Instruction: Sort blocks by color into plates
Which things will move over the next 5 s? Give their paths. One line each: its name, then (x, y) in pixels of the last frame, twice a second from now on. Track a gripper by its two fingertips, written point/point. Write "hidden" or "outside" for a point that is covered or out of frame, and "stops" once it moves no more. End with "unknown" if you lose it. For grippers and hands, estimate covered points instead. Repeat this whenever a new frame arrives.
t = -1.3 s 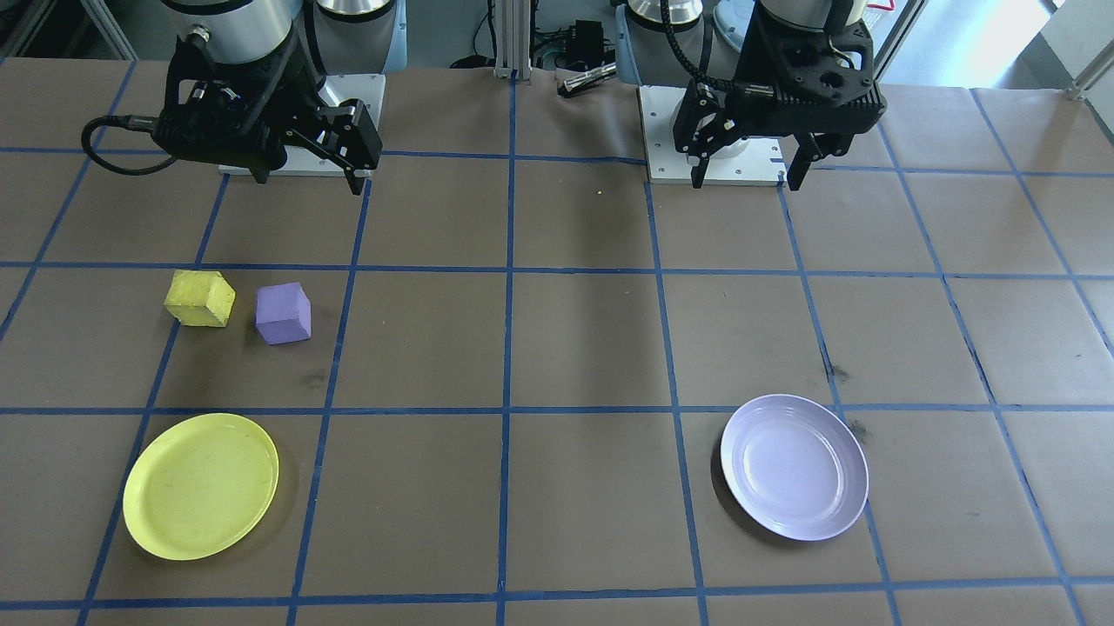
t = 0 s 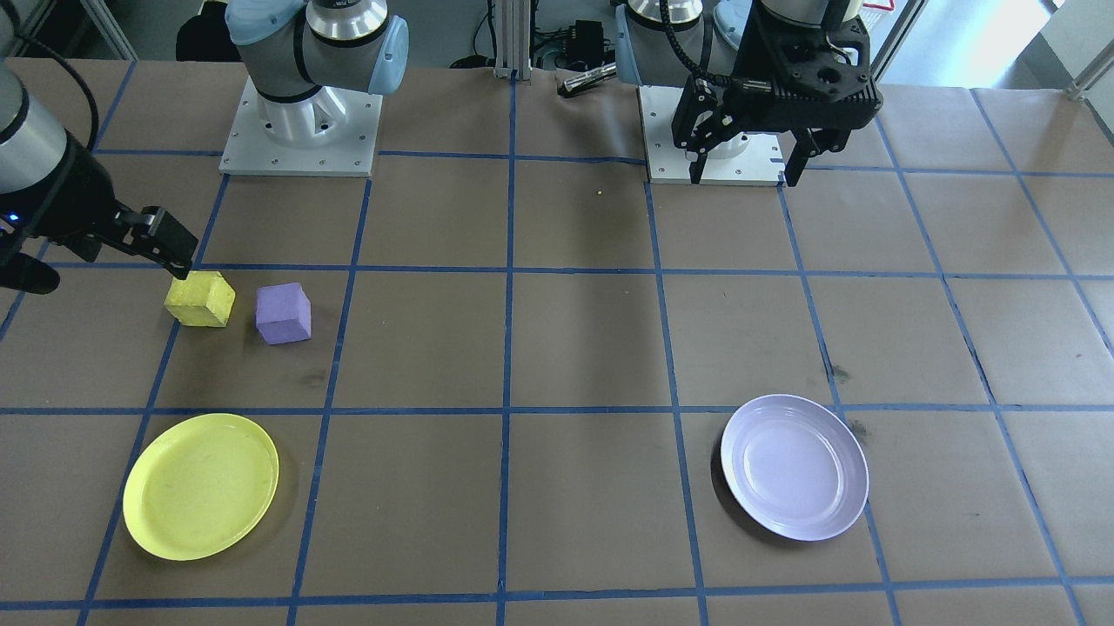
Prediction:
yellow block: (200, 297) (200, 297) (200, 297) (200, 297) (194, 297) (169, 334) (146, 396) (184, 466) (192, 490) (197, 506) (197, 506)
robot's right gripper: (185, 270)/(99, 253) (196, 308)/(127, 296) (216, 310)/(152, 303) (224, 314)/(186, 311) (221, 308)/(184, 306) (180, 327)/(135, 323) (172, 416)/(121, 411) (220, 479)/(162, 477) (231, 484)/(159, 482) (252, 431)/(180, 430) (303, 306)/(239, 311)

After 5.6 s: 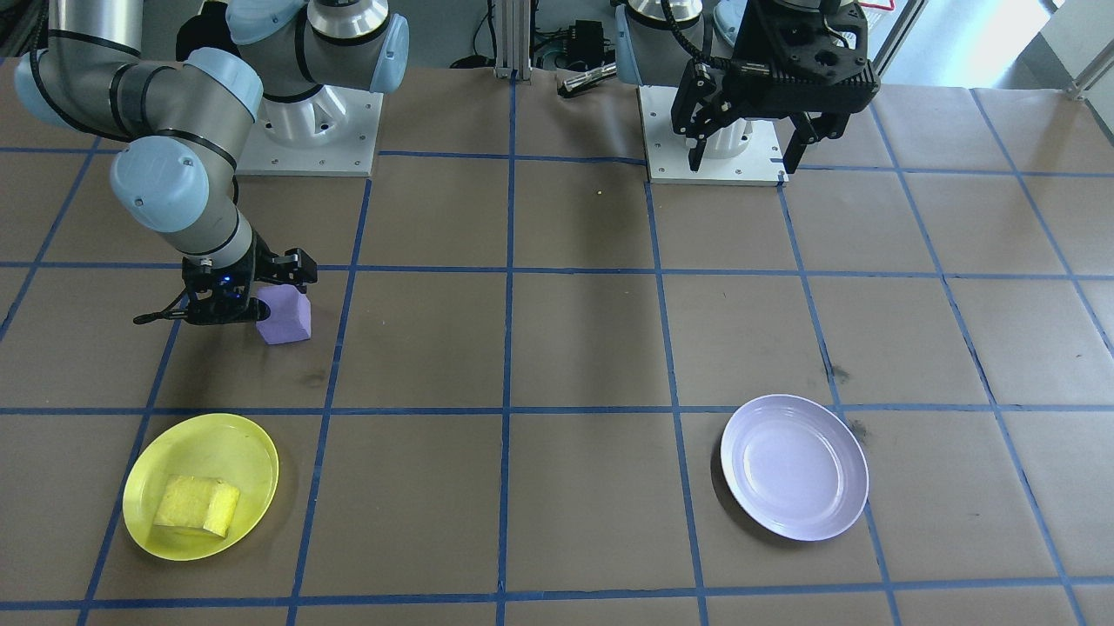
purple block: (284, 313) (295, 317) (306, 321) (354, 328) (480, 342) (588, 355) stops
robot's left gripper: (788, 167)/(700, 165) (788, 168)/(699, 166) (787, 169)/(699, 166) (787, 169)/(699, 166) (789, 169)/(701, 166) (789, 168)/(701, 166) (789, 167)/(700, 165) (762, 196)/(676, 193) (700, 241)/(619, 241) (667, 271)/(594, 271) (640, 293)/(573, 292)
robot's right gripper: (303, 290)/(239, 295) (300, 312)/(264, 316) (311, 317)/(278, 320) (400, 320)/(364, 320) (535, 325)/(493, 322) (617, 355)/(560, 348) (604, 342)/(542, 332) (507, 330)/(442, 318) (358, 259)/(284, 242) (320, 208)/(241, 188) (321, 212)/(242, 193)

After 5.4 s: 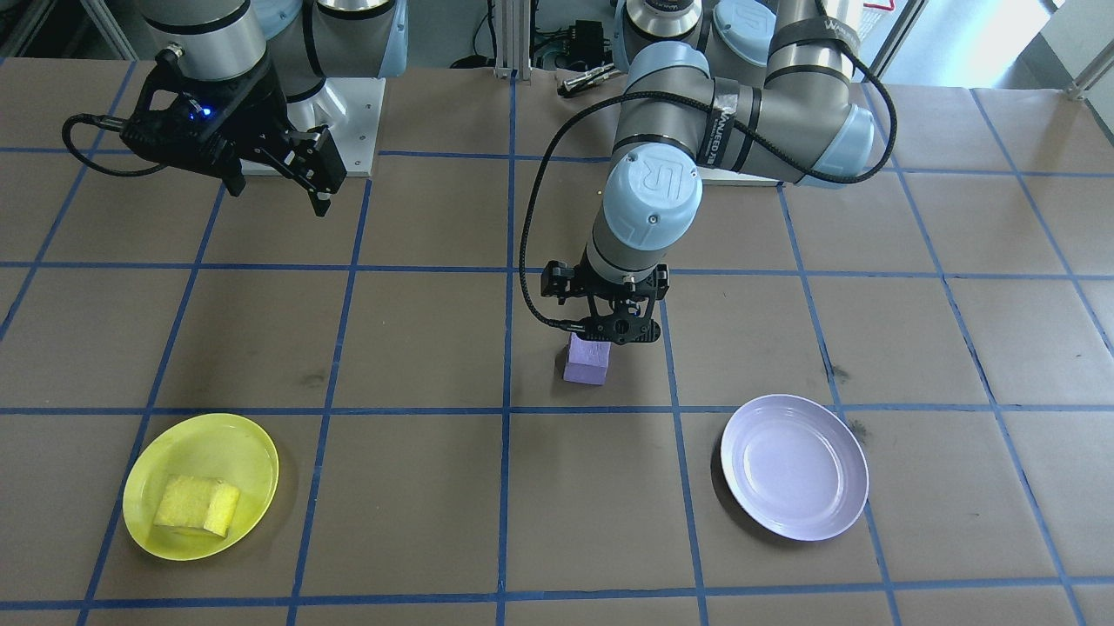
purple block: (588, 355) (588, 355) (588, 359) (587, 363) (601, 360) (633, 362) (754, 400) (797, 431) (801, 458) (802, 468) (802, 475)
robot's left gripper: (621, 306)/(557, 303) (612, 327)/(550, 320) (610, 348)/(550, 337) (580, 356)/(577, 355) (578, 359)/(578, 359) (628, 350)/(628, 350) (752, 389)/(752, 389) (810, 433)/(807, 432) (842, 465)/(772, 456) (852, 466)/(781, 459) (853, 404)/(776, 403)

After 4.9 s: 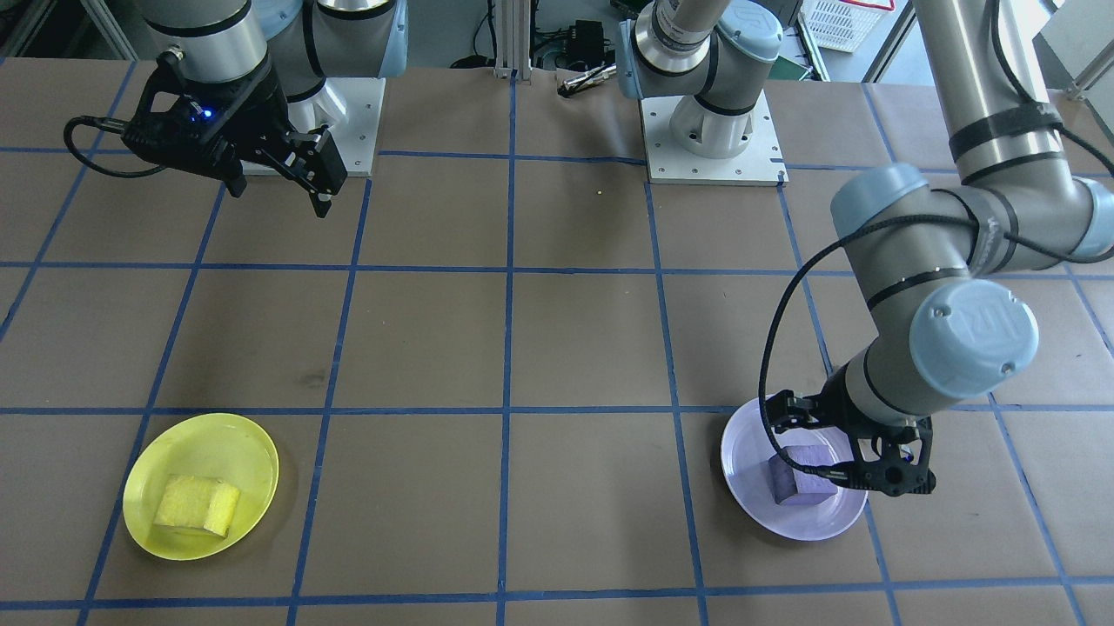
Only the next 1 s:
robot's left gripper: (858, 432)/(783, 428) (819, 316)/(736, 317) (783, 207)/(692, 207)

